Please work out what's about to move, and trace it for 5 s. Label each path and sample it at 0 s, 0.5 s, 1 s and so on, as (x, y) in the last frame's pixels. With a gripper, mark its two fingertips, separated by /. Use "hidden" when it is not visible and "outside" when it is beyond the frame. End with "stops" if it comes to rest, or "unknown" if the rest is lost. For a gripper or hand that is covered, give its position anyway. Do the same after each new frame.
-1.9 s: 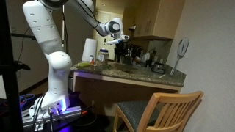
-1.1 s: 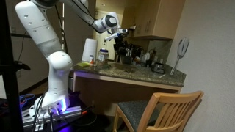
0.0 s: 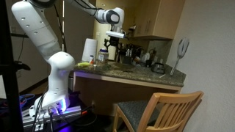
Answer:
gripper: (117, 54)/(108, 52) (113, 51)/(104, 49) (107, 36)/(98, 36) (101, 50)/(92, 48) (98, 58)/(89, 56) (98, 62)/(90, 61) (97, 67)/(89, 67) (97, 68)/(90, 67) (95, 68)/(92, 67) (95, 68)/(94, 68) (98, 64)/(97, 64)

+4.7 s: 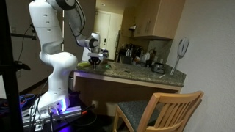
thin white pen: (95, 67) (98, 65) (101, 62) (111, 61) (118, 64) (120, 66) (120, 69) stops
gripper: (95, 68)/(94, 68) (100, 59)/(99, 59) (102, 60)/(101, 60) (118, 58)/(117, 58) (119, 61)/(118, 61) (121, 67)/(121, 67) (122, 69)/(121, 69) (120, 71)/(119, 71) (123, 70)/(119, 68) (125, 56)/(118, 54) (124, 58)/(117, 56)

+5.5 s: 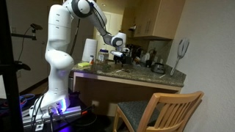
thin white pen: (120, 70) (120, 70) (120, 70) (120, 70) (119, 70) (119, 70) (119, 68) (120, 57) (117, 40) (113, 43) (102, 50)
gripper: (122, 67)/(116, 64) (121, 71)/(115, 68) (121, 72)/(115, 70) (120, 72)/(117, 71) (119, 71)/(118, 71) (120, 70)/(119, 70) (119, 69)/(118, 69) (121, 58)/(121, 58) (119, 39)/(119, 38) (115, 44)/(114, 43) (103, 49)/(102, 49)

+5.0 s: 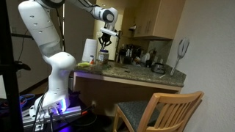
thin white pen: (102, 50) (98, 52) (92, 58) (93, 59) (93, 59) (93, 55) (94, 47) (94, 39) (95, 53) (95, 54) (92, 62)
gripper: (103, 49)/(102, 49) (98, 52)/(98, 51) (94, 56)/(93, 56) (94, 58)/(94, 58) (94, 58)/(93, 58) (92, 59)/(91, 58) (93, 56)/(93, 55) (96, 38)/(95, 38) (96, 52)/(95, 52) (96, 53)/(95, 52) (93, 61)/(92, 61)

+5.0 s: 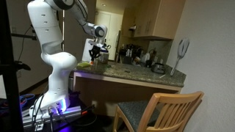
thin white pen: (92, 62) (92, 62) (93, 62) (94, 58) (95, 51) (94, 57) (93, 63) (92, 67) stops
gripper: (93, 61)/(92, 61) (93, 62)/(92, 61) (94, 62)/(93, 61) (96, 56)/(95, 56) (95, 52)/(94, 52) (94, 61)/(93, 61) (94, 62)/(93, 62) (91, 68)/(90, 68) (92, 68)/(91, 68) (95, 66)/(91, 65) (98, 55)/(90, 54)

